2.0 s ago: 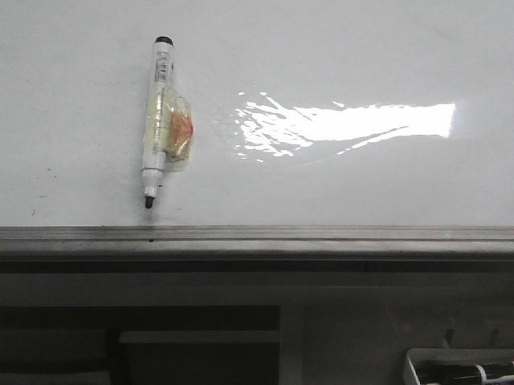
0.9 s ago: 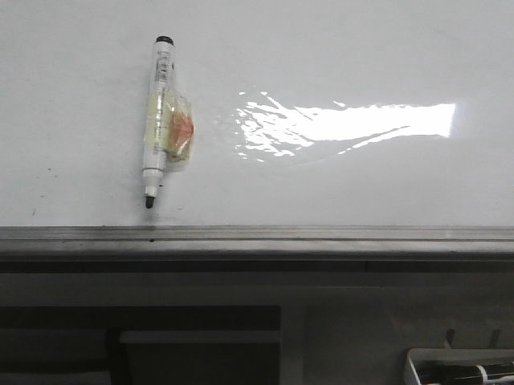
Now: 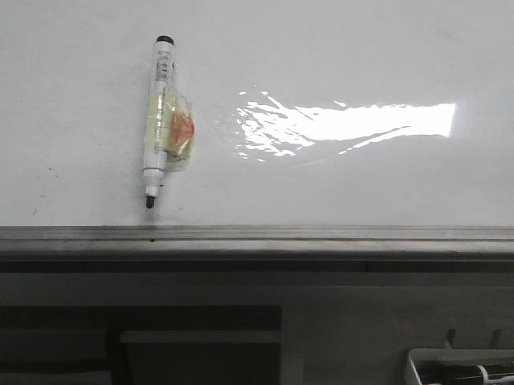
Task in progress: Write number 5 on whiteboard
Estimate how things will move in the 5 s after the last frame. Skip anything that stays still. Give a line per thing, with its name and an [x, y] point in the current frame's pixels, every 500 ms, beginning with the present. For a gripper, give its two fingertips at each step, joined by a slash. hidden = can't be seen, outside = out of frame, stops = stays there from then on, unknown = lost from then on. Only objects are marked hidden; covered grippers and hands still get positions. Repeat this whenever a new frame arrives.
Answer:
white marker with taped magnet: [161, 123] [161, 123] [161, 123] [161, 124] [226, 88] [249, 140] [249, 150] [246, 155] [257, 116] [321, 34] [332, 21]
left gripper: outside outside [153, 120]/[88, 148] [155, 188]/[133, 201] [185, 178]/[173, 160] [183, 221]/[181, 192] [179, 225]/[177, 195] [175, 228]/[173, 198] outside outside outside
right gripper: outside outside outside outside outside [296, 88]/[309, 76] [248, 116]/[269, 111] [226, 127]/[250, 126] [239, 88]/[261, 88] [311, 15]/[330, 15] [322, 1]/[340, 1]

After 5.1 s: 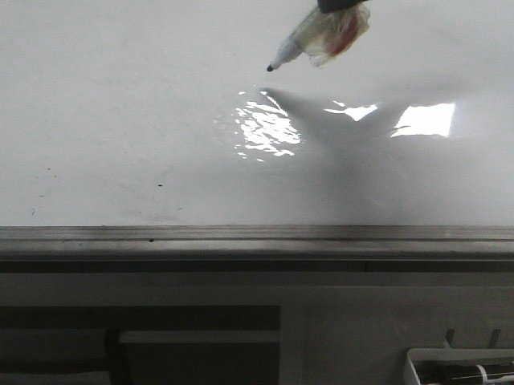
white marker with taped magnet: [332, 22] [321, 48] [328, 80] [371, 103] [304, 100] [322, 43] [336, 47] [389, 33] [324, 42] [260, 51] [209, 56]
right gripper: [321, 2]/[339, 2] [309, 27]/[328, 26] [315, 59]/[333, 58] [360, 80]/[377, 79] [288, 81]/[309, 79] [308, 21]/[328, 20] [324, 23]/[343, 22] [378, 10]/[397, 10] [316, 14]/[338, 9] [253, 18]/[280, 8] [215, 20]/[245, 8]

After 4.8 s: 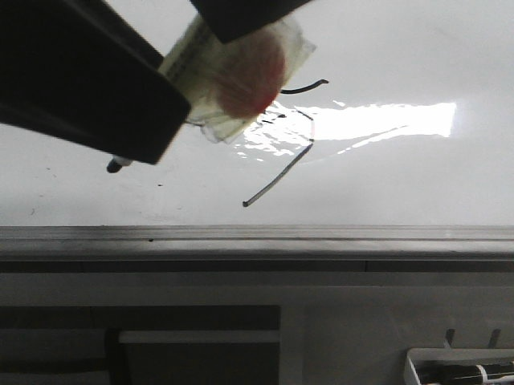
white marker with taped magnet: [221, 56] [192, 57] [164, 57] [135, 58] [190, 86] [191, 88] [186, 112] stops
left gripper: [171, 135]/[153, 108] [165, 135]/[143, 119] [160, 135]/[134, 129] [154, 135]/[124, 140] [210, 151]/[183, 156] [214, 148]/[188, 156] [254, 138]/[184, 156] [112, 53]/[62, 54] outside outside outside

